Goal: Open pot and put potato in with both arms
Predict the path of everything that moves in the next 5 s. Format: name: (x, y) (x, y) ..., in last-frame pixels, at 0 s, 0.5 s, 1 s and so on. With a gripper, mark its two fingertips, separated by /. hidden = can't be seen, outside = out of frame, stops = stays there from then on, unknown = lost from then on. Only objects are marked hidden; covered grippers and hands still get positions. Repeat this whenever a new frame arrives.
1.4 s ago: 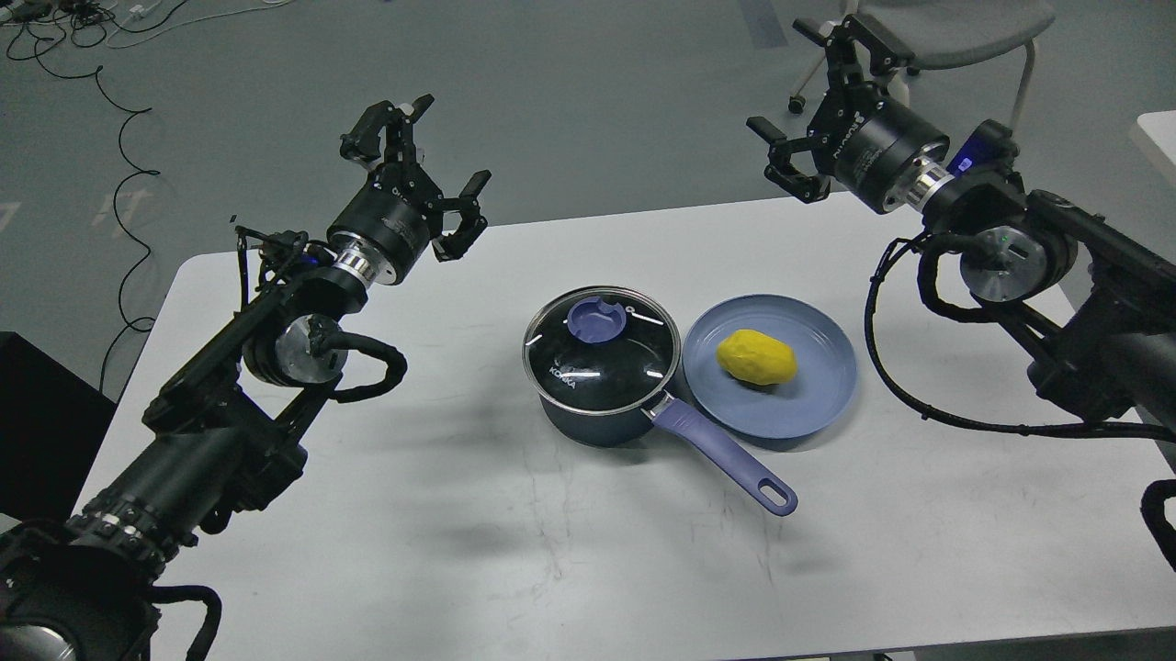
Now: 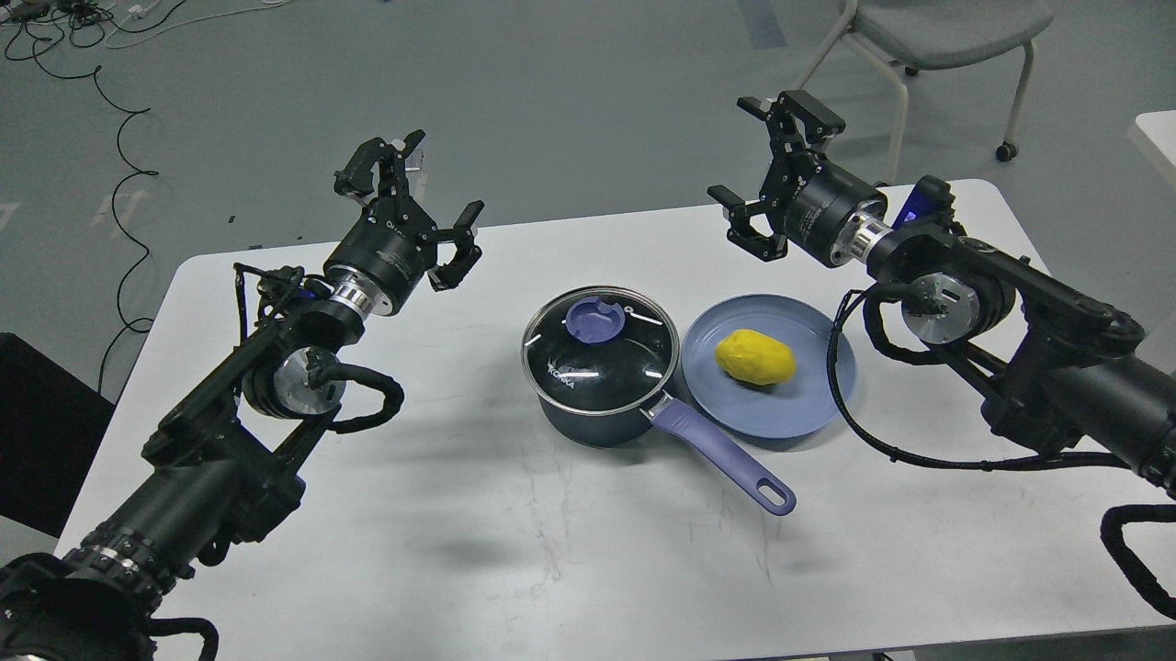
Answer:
glass lid with blue knob: (601, 347) (599, 347) (599, 347) (599, 347) (599, 347) (599, 347) (599, 347) (599, 347) (597, 338) (590, 308) (562, 279)
robot's left gripper: (419, 131)/(477, 195) (424, 129)/(479, 194) (492, 78)/(489, 125) (608, 279)/(559, 236) (631, 322)/(585, 268) (630, 351)/(588, 291) (622, 344)/(579, 289) (627, 345)/(584, 291) (626, 339)/(596, 303) (626, 337)/(596, 301) (590, 275)/(559, 235)
robot's right gripper: (738, 101)/(708, 184) (746, 86)/(715, 171) (798, 61)/(762, 146) (815, 47)/(776, 134) (822, 47)/(782, 134) (839, 50)/(799, 136) (850, 54)/(810, 140) (854, 70)/(815, 154) (856, 78)/(818, 160) stops

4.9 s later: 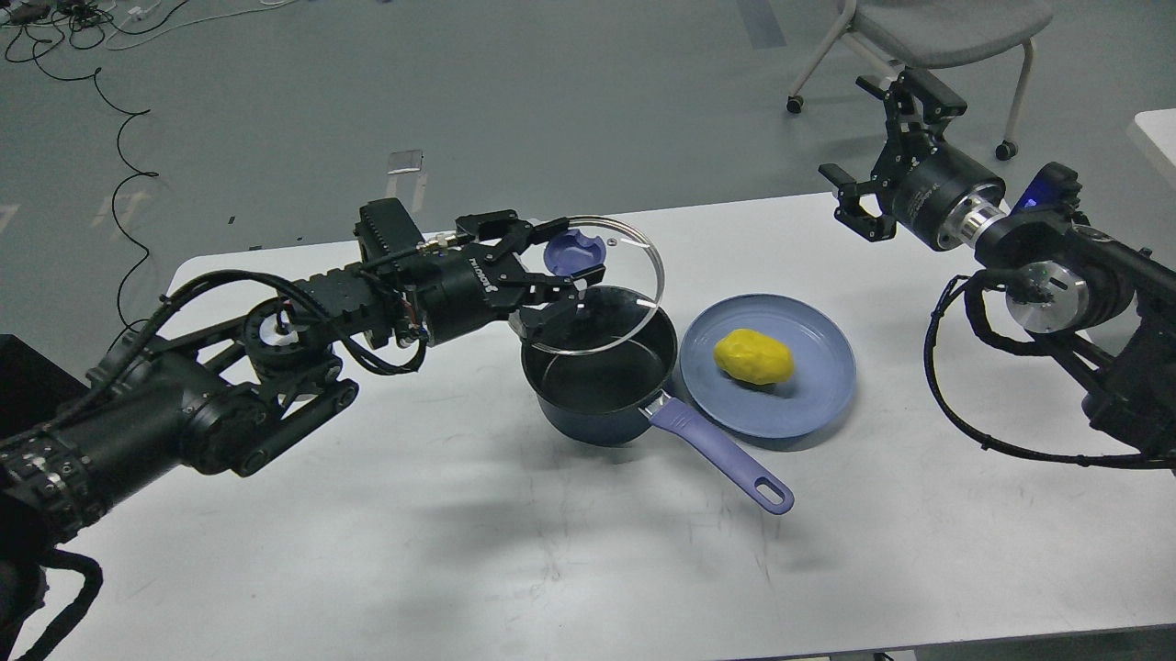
glass lid with blue knob: (584, 283) (451, 313) (380, 368) (368, 398) (372, 407) stops
yellow potato: (755, 356) (755, 356) (755, 356) (755, 356) (755, 356) (755, 356) (755, 356) (754, 354) (707, 299) (657, 285) (626, 349)
robot's left gripper: (612, 282)/(581, 241) (460, 293)/(426, 260) (386, 344)/(348, 322) (388, 378)/(348, 359) (395, 386)/(341, 365) (303, 130)/(267, 164) (292, 67)/(285, 125) (285, 76)/(278, 133) (287, 84)/(278, 140) (283, 80)/(275, 136) (280, 77)/(272, 134)
robot's right gripper: (858, 79)/(820, 161) (852, 82)/(815, 164) (849, 95)/(814, 176) (845, 100)/(811, 181) (846, 99)/(812, 179) (707, 222)/(746, 257) (732, 347)/(777, 316) (746, 363)/(759, 352) (737, 290)/(749, 280) (626, 300)/(635, 288) (579, 350)/(619, 303)

